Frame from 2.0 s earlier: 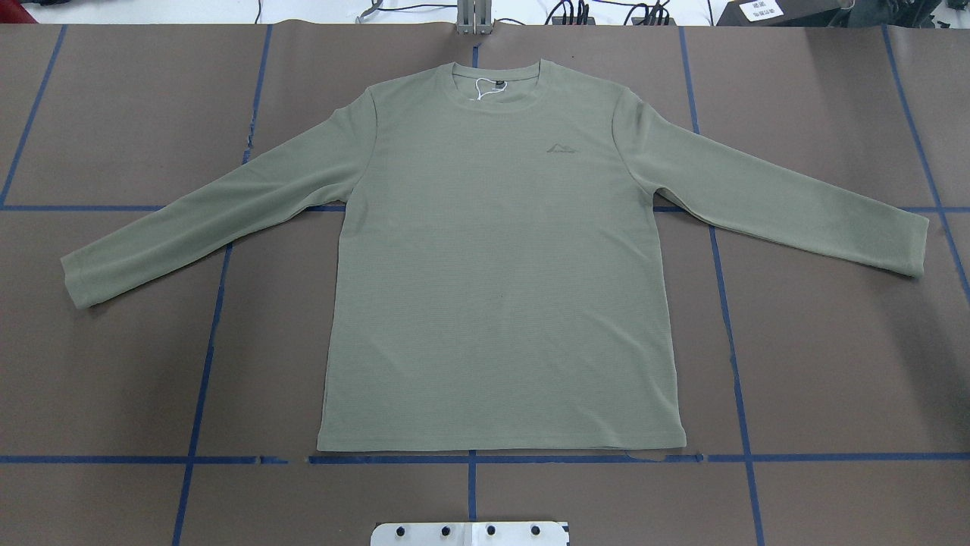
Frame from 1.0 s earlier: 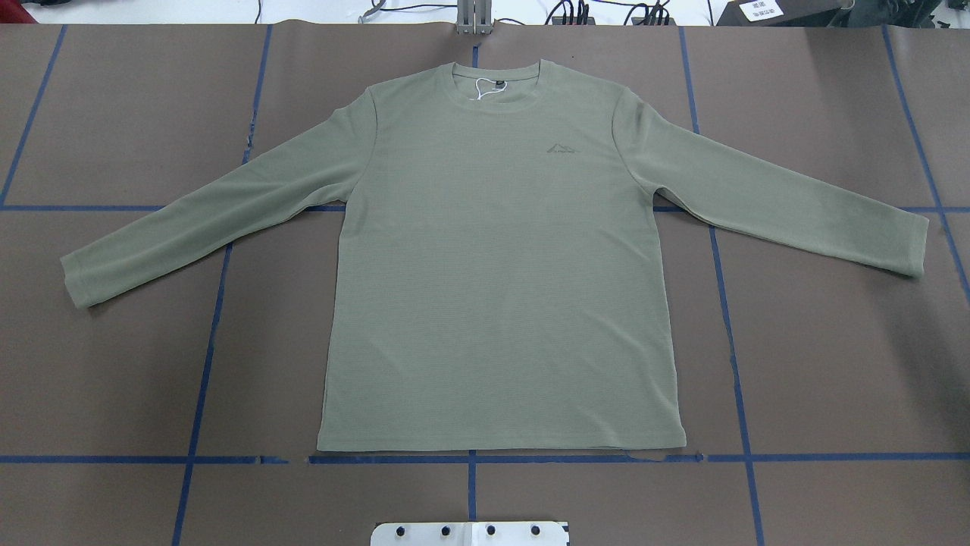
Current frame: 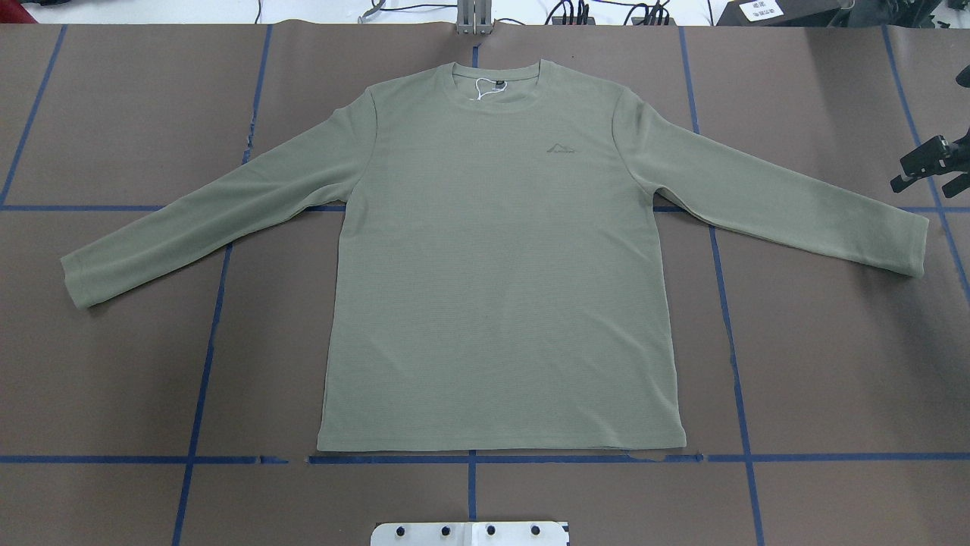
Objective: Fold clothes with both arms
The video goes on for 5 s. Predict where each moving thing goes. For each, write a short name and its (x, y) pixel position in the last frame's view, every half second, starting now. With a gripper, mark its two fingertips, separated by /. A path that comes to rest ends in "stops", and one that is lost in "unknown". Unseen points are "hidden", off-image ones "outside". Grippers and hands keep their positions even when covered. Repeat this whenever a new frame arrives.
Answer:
robot's right gripper: (894, 191)/(942, 195) (903, 203)/(948, 208) (911, 206)/(954, 210) (910, 209)/(952, 216) (902, 208)/(940, 216) (904, 214)/(939, 222) (908, 219)/(933, 225) (909, 222)/(932, 227) (914, 220)/(919, 222) (889, 200)/(890, 201) (738, 171)/(739, 172)

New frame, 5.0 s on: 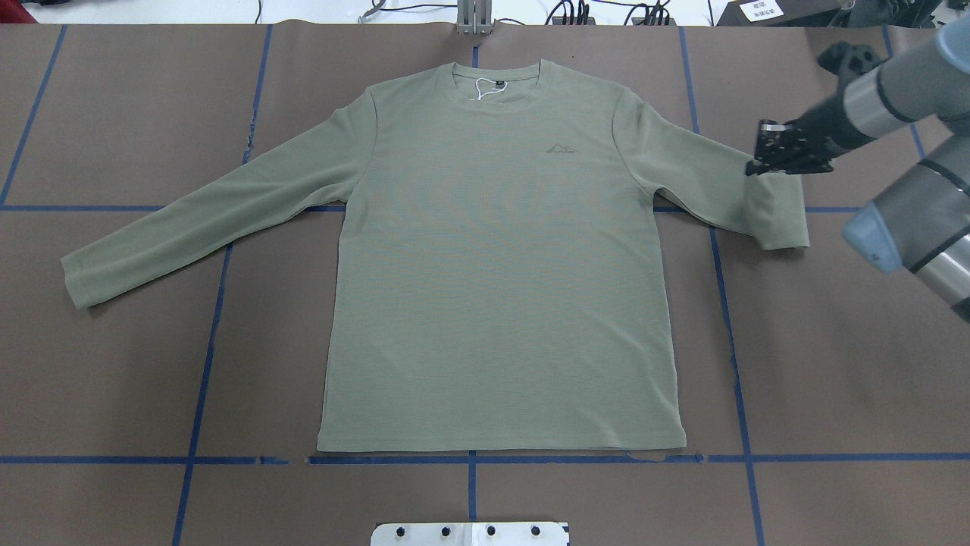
green long-sleeve shirt: (487, 255) (476, 256) (470, 258) stops
robot's left gripper: outside outside outside outside outside outside outside/(32, 225) (9, 262)/(52, 264) (15, 262)/(57, 265) (24, 264)/(64, 268) (38, 261)/(76, 264)
robot's right gripper: (738, 171)/(739, 172) (525, 131)/(527, 132) (395, 129)/(396, 130) (352, 149)/(353, 150) (332, 145)/(346, 152) (315, 127)/(349, 147) (375, 102)/(427, 138) (433, 114)/(482, 151) (452, 121)/(501, 157) (528, 93)/(576, 130) (658, 74)/(706, 109)

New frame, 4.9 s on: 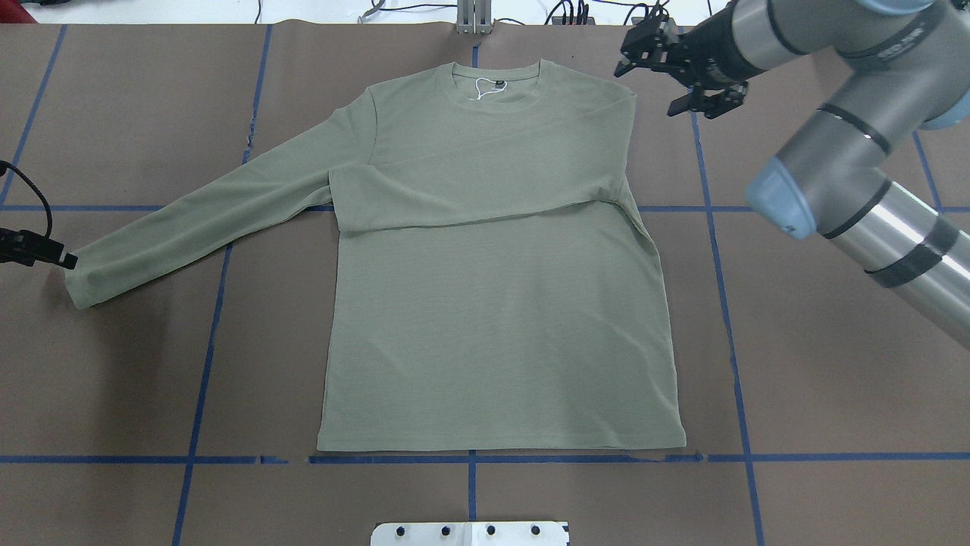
green long-sleeve shirt: (467, 259) (467, 259) (467, 259) (467, 259) (468, 259) (481, 260) (494, 262) stops
robot's left gripper: (35, 261)/(73, 265) (44, 263)/(81, 266) (54, 266)/(85, 269) (74, 264)/(85, 265) (106, 240)/(107, 240) (286, 187)/(287, 187) (499, 112)/(501, 111) (584, 121)/(586, 121) (602, 131)/(603, 130) (612, 125)/(635, 104) (614, 145)/(659, 106)
robot's right gripper: (629, 74)/(677, 109) (699, 80)/(746, 114) (709, 86)/(756, 119) (712, 88)/(759, 121) (721, 95)/(768, 128) (783, 121)/(832, 146) (871, 141)/(922, 157) (900, 149)/(951, 164) (902, 156)/(952, 171) (901, 159)/(952, 174) (829, 172)/(880, 190)

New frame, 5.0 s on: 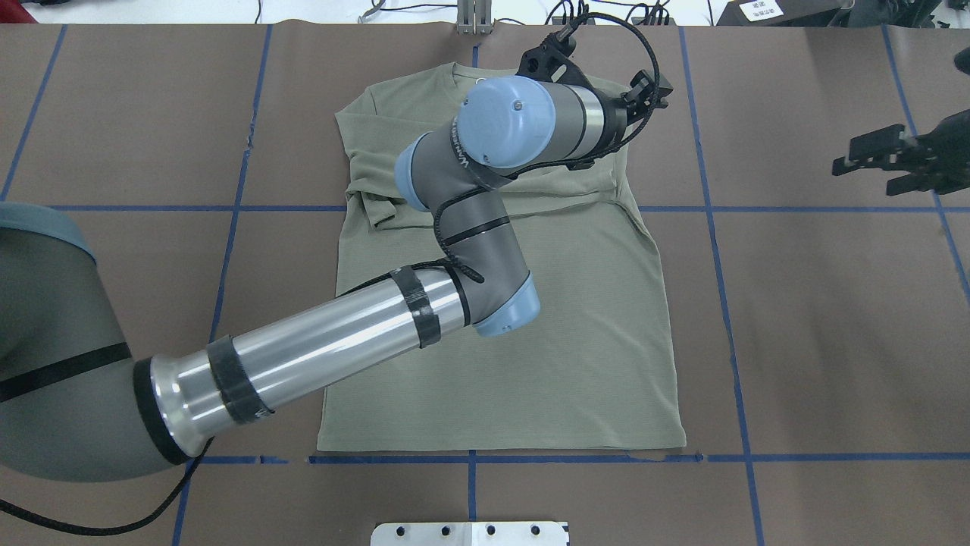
robot's left gripper: (614, 145)/(659, 106) (517, 193)/(563, 163) (401, 232)/(446, 211) (382, 246)/(427, 223) (383, 248)/(427, 224) (382, 249)/(427, 225) (384, 248)/(428, 224) (383, 289)/(424, 256) (349, 393)/(391, 367) (332, 440)/(373, 416) (314, 442)/(354, 420)
robot's right gripper: (829, 172)/(880, 190) (691, 239)/(741, 267) (611, 350)/(658, 383) (636, 398)/(680, 430) (653, 414)/(696, 447) (661, 423)/(692, 447) (679, 437)/(680, 438) (687, 439)/(689, 440) stops

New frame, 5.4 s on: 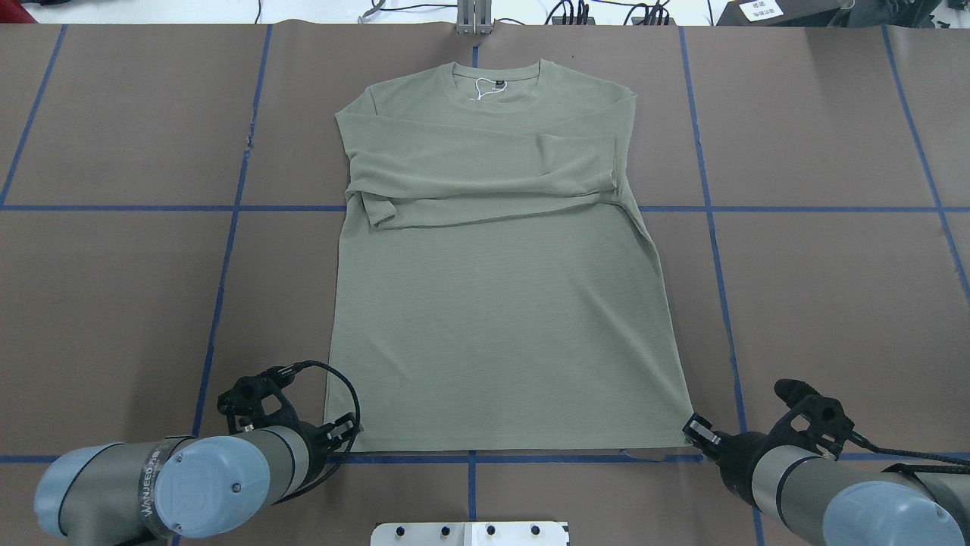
green long-sleeve shirt: (499, 265) (499, 265) (498, 268) (492, 294) (487, 315) (487, 280) (488, 231) (487, 215) (485, 208) stops
robot's left gripper: (313, 449)/(350, 429) (323, 444)/(341, 434) (329, 443)/(330, 442) (294, 493)/(295, 491) (290, 507)/(292, 506) (323, 383)/(325, 382) (306, 232)/(307, 232) (313, 169)/(315, 168) (322, 143)/(324, 142) (323, 139)/(324, 139) (313, 143)/(327, 137)
robot's right gripper: (692, 435)/(693, 436) (692, 433)/(693, 434) (689, 430)/(691, 431) (698, 460)/(700, 461) (694, 471)/(697, 473) (699, 360)/(701, 361) (681, 212)/(683, 213) (655, 141)/(657, 142) (639, 124)/(641, 125) (634, 123)/(636, 124) (627, 120)/(640, 125)

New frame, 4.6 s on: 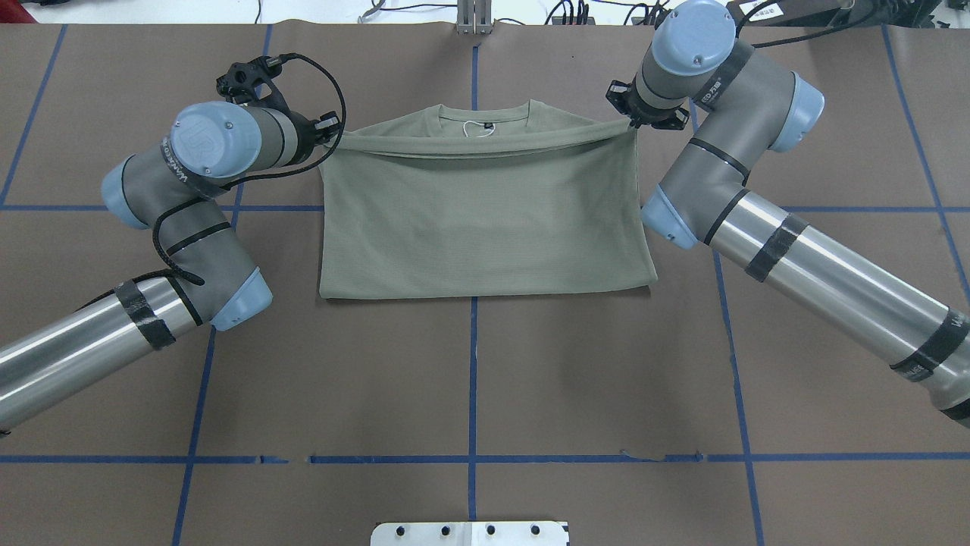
green long-sleeve shirt: (483, 206) (483, 206) (483, 206) (483, 206) (483, 206) (483, 206) (483, 206) (485, 206) (534, 267) (586, 333) (599, 358)
robot's left gripper: (322, 140)/(324, 139) (313, 143)/(328, 135) (321, 128)/(336, 120) (312, 116)/(329, 107) (310, 110)/(327, 101) (309, 110)/(326, 100) (309, 109)/(326, 99) (310, 108)/(327, 98) (313, 104)/(330, 93) (321, 120)/(339, 107) (357, 187)/(379, 168)
robot's right gripper: (633, 123)/(636, 124) (626, 119)/(640, 125) (629, 135)/(655, 150) (644, 215)/(673, 238) (631, 249)/(662, 273) (637, 263)/(664, 283) (647, 274)/(655, 280) (648, 276)/(649, 277) (706, 367)/(707, 368) (716, 519)/(718, 520) (692, 543)/outside

